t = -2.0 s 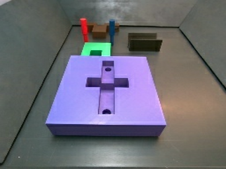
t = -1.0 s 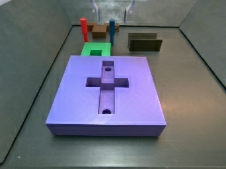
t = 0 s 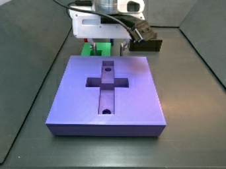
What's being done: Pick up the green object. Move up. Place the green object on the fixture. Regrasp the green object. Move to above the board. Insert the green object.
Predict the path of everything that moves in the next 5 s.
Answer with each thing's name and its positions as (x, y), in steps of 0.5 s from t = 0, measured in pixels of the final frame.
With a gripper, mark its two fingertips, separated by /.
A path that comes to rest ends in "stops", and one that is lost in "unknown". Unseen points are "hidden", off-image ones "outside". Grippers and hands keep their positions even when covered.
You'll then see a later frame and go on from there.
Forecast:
green U-shaped block: (96, 53) (96, 53) (96, 53) (96, 53) (98, 50) (99, 48) (100, 45) (101, 36) (113, 28) (126, 22) (138, 17)
gripper: (120, 55)/(96, 55) (119, 59)/(96, 58) (118, 61)/(95, 60) (111, 62)/(101, 62) (112, 60)/(102, 60) (114, 60)/(104, 60) (115, 53)/(104, 53) (115, 46)/(104, 46) (130, 36)/(117, 37) (146, 22)/(131, 23) (160, 13)/(146, 14)

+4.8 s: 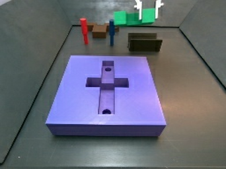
green U-shaped block: (134, 18) (143, 15) (148, 15) (150, 23) (150, 32) (149, 36) stops
gripper: (156, 17)/(141, 19) (164, 10)/(150, 12) (169, 8)/(155, 9) (169, 18)/(157, 19) (168, 28)/(157, 28) (168, 31)/(158, 32) (178, 23)/(155, 25) (185, 18)/(161, 19) (189, 18)/(165, 19) (189, 17)/(164, 18) (183, 18)/(158, 20)

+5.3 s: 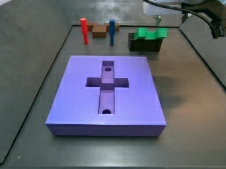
green U-shaped block: (149, 37) (149, 37) (149, 37) (148, 37) (149, 37) (149, 36) (149, 35) (154, 23) (159, 11) hidden hidden
gripper: (182, 21)/(158, 22) (179, 25)/(155, 26) (176, 32)/(153, 32) (172, 36)/(150, 36) (172, 35)/(150, 34) (166, 34)/(156, 34) (165, 34)/(155, 33) (166, 34)/(156, 34) (175, 12)/(164, 12) outside outside

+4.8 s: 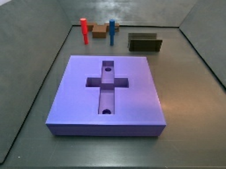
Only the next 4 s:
green U-shaped block: hidden hidden hidden (86, 1) (101, 16) (104, 40) (104, 57) (104, 61) (104, 66)
gripper: outside outside outside outside outside (133, 31)/(113, 33) (128, 49)/(111, 50) (132, 53)/(115, 54) (130, 57)/(113, 58)

